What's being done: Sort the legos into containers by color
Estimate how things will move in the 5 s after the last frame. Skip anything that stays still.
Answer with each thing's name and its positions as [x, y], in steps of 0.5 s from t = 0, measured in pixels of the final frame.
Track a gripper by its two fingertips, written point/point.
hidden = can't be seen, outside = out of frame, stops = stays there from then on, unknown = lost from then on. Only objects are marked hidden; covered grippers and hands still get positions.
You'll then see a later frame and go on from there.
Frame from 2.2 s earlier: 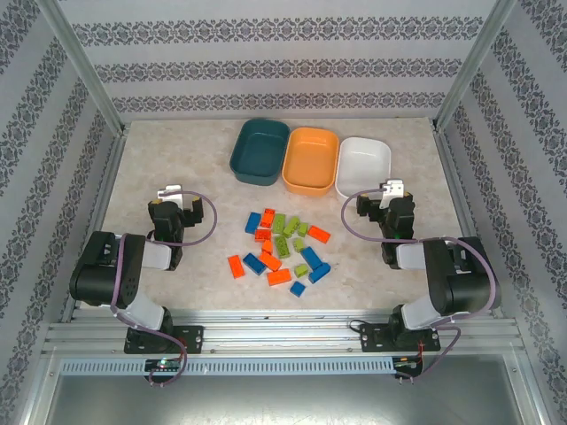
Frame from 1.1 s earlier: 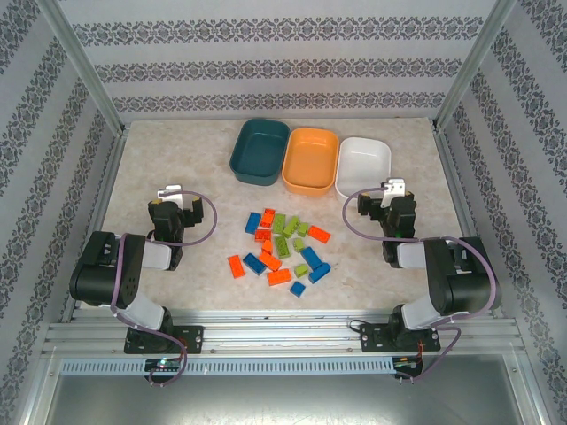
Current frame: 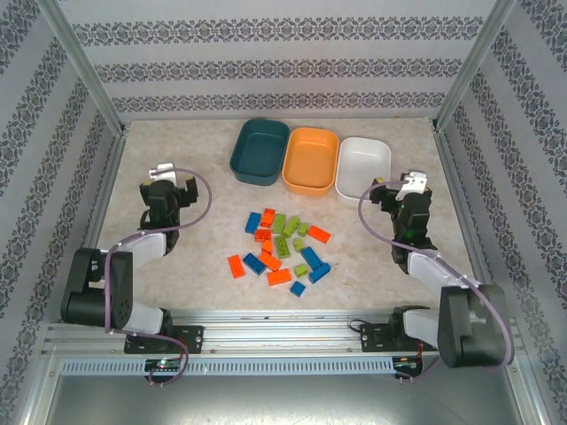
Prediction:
blue lego brick: [320, 272] [320, 272] [320, 272] [320, 272] [320, 272] [320, 273] [321, 274] [321, 274] [322, 277] [324, 280] [326, 282]
robot's left gripper: [153, 183]/[185, 179] [149, 180]/[179, 167] [199, 201]/[225, 193] [221, 210]/[249, 210] [215, 215]/[244, 217] stops
robot's right gripper: [381, 179]/[413, 185] [377, 176]/[403, 189] [332, 215]/[356, 222] [320, 246]/[344, 252] [317, 264]/[337, 269] [317, 266]/[335, 272] [319, 268]/[332, 272] [315, 270]/[331, 274] [319, 271]/[333, 275] [321, 274]/[335, 278] [321, 275]/[335, 279]

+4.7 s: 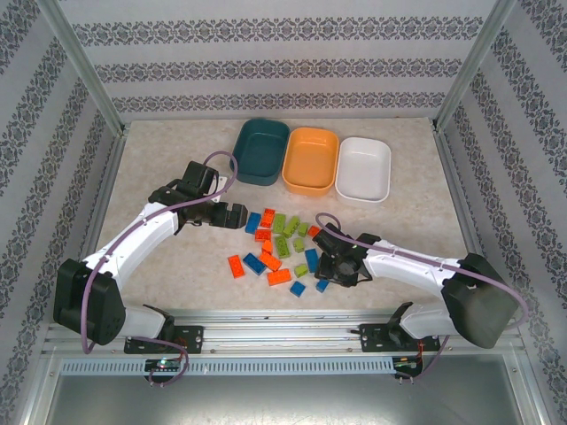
blue lego brick: [325, 281] [327, 282] [332, 278] [345, 251] [361, 206] [362, 189] [352, 188] hidden hidden [349, 189] [349, 189]
robot's left gripper: [212, 213]/[242, 218] [212, 214]/[242, 218] [212, 215]/[242, 219] [223, 216]/[250, 220] [241, 193]/[266, 196] [243, 200]/[267, 205] stops
robot's right gripper: [322, 275]/[335, 279] [322, 276]/[333, 279] [326, 277]/[333, 279] [343, 245]/[349, 247] [360, 194]/[366, 198] [362, 179]/[368, 182] [354, 178]/[368, 184] [316, 203]/[331, 198] [310, 242]/[320, 229] [316, 236]/[328, 224] [316, 240]/[327, 230]

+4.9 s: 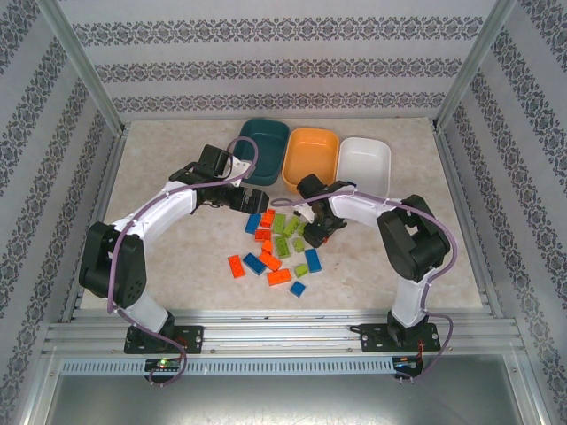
orange lego brick: [319, 234] [320, 233] hidden hidden [310, 174] [306, 178] stops
robot's left gripper: [242, 199]/[266, 205] [242, 199]/[266, 205] [241, 198]/[265, 205] [229, 195]/[256, 202] [224, 196]/[251, 203] [228, 200]/[254, 206] stops
robot's right gripper: [315, 241]/[327, 230] [318, 237]/[324, 233] [322, 220]/[329, 217] [312, 159]/[319, 159] [306, 173]/[313, 174] [304, 168]/[316, 169] [327, 195]/[343, 196] [309, 231]/[325, 229] [351, 196]/[369, 201] [354, 189]/[368, 196] [348, 188]/[365, 193]

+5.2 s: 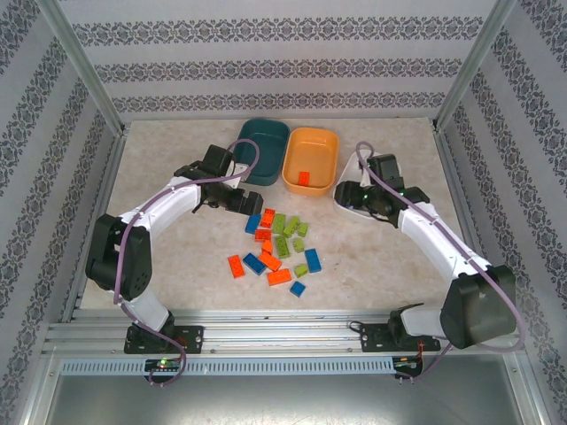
blue lego brick: [313, 260] [313, 260] [311, 260] [314, 259] hidden hidden hidden [362, 194] hidden [377, 197] [377, 197]
small green lego brick: [301, 270] [301, 270] [296, 263] [292, 261] stops
robot's left gripper: [231, 202]/[257, 208] [231, 202]/[257, 208] [231, 202]/[257, 208] [231, 202]/[257, 208] [231, 202]/[257, 208] [232, 203]/[258, 209] [243, 207]/[267, 216] [248, 216]/[270, 225] [255, 220]/[273, 228] [272, 229]/[287, 237] [285, 224]/[295, 230]
robot's right gripper: [339, 194]/[356, 198] [307, 262]/[323, 259] [301, 260]/[316, 257] [317, 246]/[334, 243] [308, 260]/[326, 256] [317, 260]/[326, 257] [359, 200]/[367, 202] [360, 195]/[367, 198] [353, 188]/[367, 192] [337, 229]/[350, 231] [337, 241]/[349, 243]

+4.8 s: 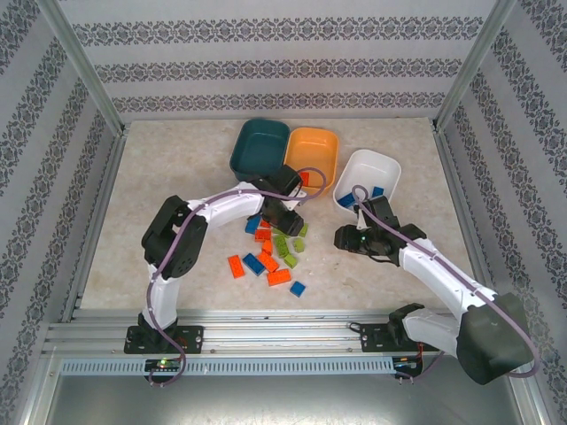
green lego brick: hidden hidden hidden [240, 169] [252, 157] [257, 162] [261, 167] stops
robot's left gripper: [284, 224]/[295, 231] [285, 227]/[292, 231] [283, 222]/[288, 224] [240, 168]/[245, 168] [251, 154]/[255, 154] [251, 160]/[261, 160] [240, 157]/[254, 157] [229, 179]/[244, 180] [225, 186]/[239, 185] [223, 189]/[238, 188] [222, 190]/[236, 189]
robot's right gripper: [338, 239]/[350, 242] [331, 243]/[345, 245] [319, 239]/[334, 242] [293, 226]/[308, 227] [290, 224]/[304, 224] [295, 226]/[310, 226] [294, 229]/[309, 228] [289, 218]/[305, 217] [294, 218]/[305, 217] [292, 210]/[309, 207] [295, 225]/[310, 220]

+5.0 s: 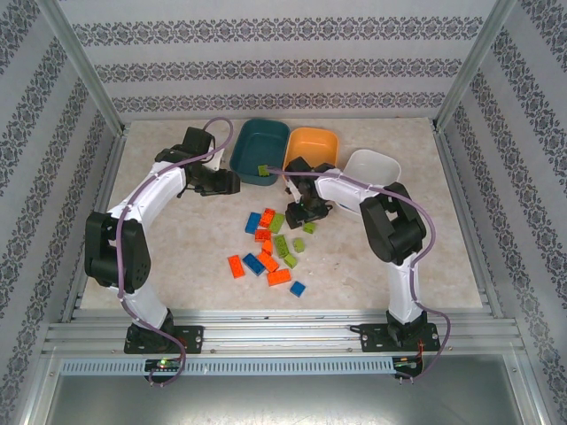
small green lego brick: [309, 227] [309, 228] [302, 210] [294, 192] [264, 180] [242, 170] [244, 169] [244, 169] [244, 169] [244, 169] hidden
robot's left gripper: [222, 190]/[236, 189] [222, 189]/[236, 187] [222, 190]/[236, 188] [222, 190]/[237, 189] [220, 206]/[234, 203] [213, 233]/[228, 228] [222, 250]/[238, 247] [224, 264]/[240, 263] [225, 267]/[241, 265] [226, 266]/[229, 266] [247, 213]/[250, 213]
robot's right gripper: [296, 225]/[310, 220] [301, 230]/[317, 225] [304, 228]/[314, 225] [287, 189]/[297, 189] [263, 149]/[273, 153] [261, 152]/[274, 156] [294, 221]/[309, 220] [300, 243]/[316, 242] [300, 245]/[315, 243] [306, 247]/[321, 247] [334, 221]/[348, 225]

